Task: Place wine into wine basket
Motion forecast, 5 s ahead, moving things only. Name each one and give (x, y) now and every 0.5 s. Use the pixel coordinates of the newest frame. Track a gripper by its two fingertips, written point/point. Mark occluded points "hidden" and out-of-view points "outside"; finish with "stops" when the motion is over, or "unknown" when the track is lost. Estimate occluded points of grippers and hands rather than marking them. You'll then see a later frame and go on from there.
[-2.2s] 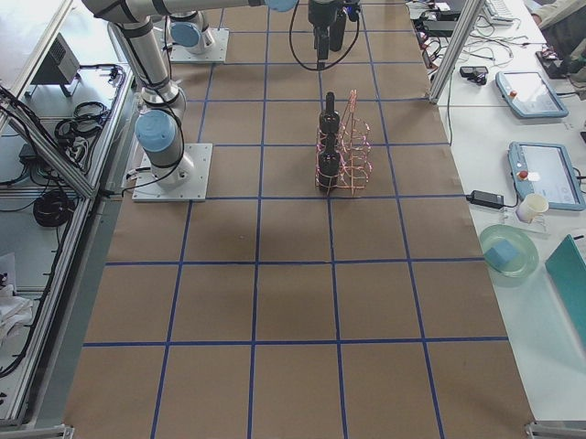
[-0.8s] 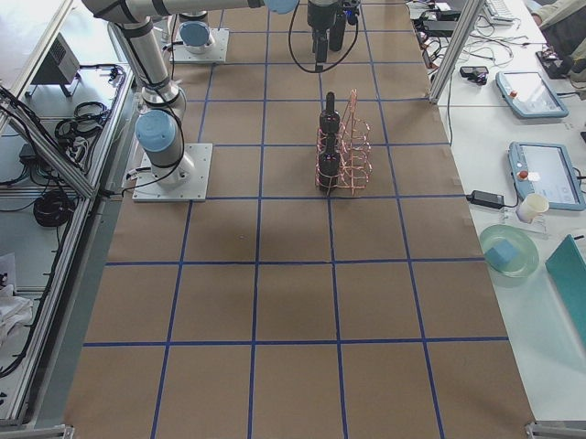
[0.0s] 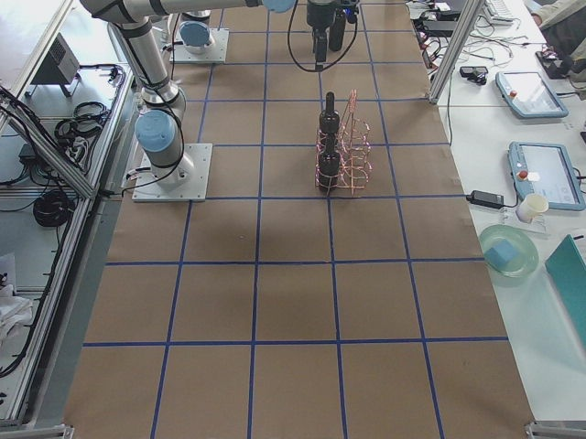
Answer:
dark wine bottle: (337, 29) (334, 28) (332, 27) (321, 31) (305, 39) (295, 46) (285, 52) (282, 57) stops
robot's left gripper: outside/(345, 4) (340, 0)/(341, 4) outside outside/(331, 0) (302, 8)/(307, 11) (283, 22)/(288, 26) (284, 23)/(288, 27) (282, 21)/(292, 29) (287, 9)/(300, 19) outside outside

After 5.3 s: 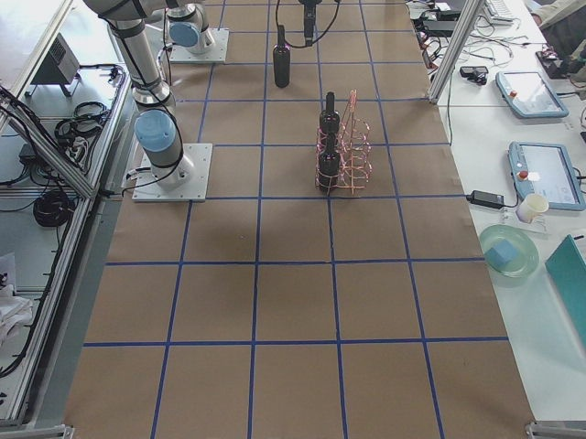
robot's right gripper: (313, 33)/(311, 51) (300, 16)/(297, 32) (296, 12)/(293, 27) (291, 12)/(288, 27) (286, 17)/(283, 31) (284, 24)/(280, 38) (284, 25)/(280, 39) (283, 27)/(280, 39) (283, 32)/(281, 39) (284, 33)/(283, 38) (286, 29)/(285, 35)

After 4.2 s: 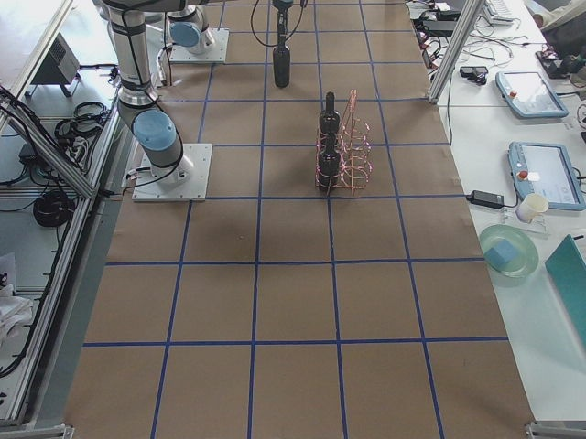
dark wine bottle: (281, 60) (285, 59) (289, 58) (294, 60) (303, 76) (312, 92) (323, 102) (334, 109) (335, 115) (336, 120) (337, 125)
robot's right gripper: (284, 33)/(282, 39) (284, 32)/(283, 37) (289, 28)/(288, 33) (296, 30)/(295, 36) (306, 40)/(306, 46) (315, 59)/(315, 66) (333, 74)/(333, 81) (340, 84)/(340, 92) (342, 92)/(343, 100) (344, 96)/(344, 104) (343, 101)/(343, 108)

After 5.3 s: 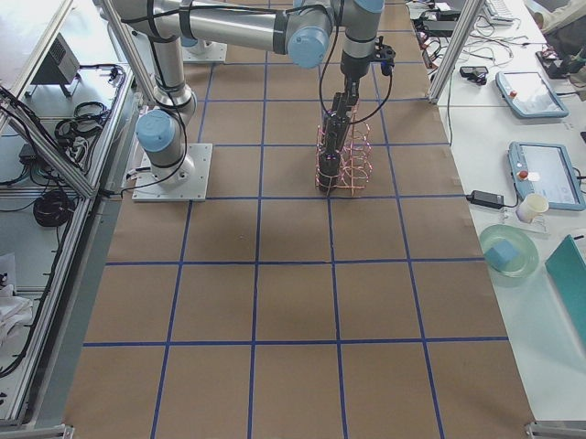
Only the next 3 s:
robot's right gripper: (345, 104)/(345, 112) (342, 112)/(342, 119) (337, 115)/(337, 122) (340, 113)/(340, 123) (337, 79)/(338, 99) (320, 43)/(321, 61) (323, 48)/(326, 66)

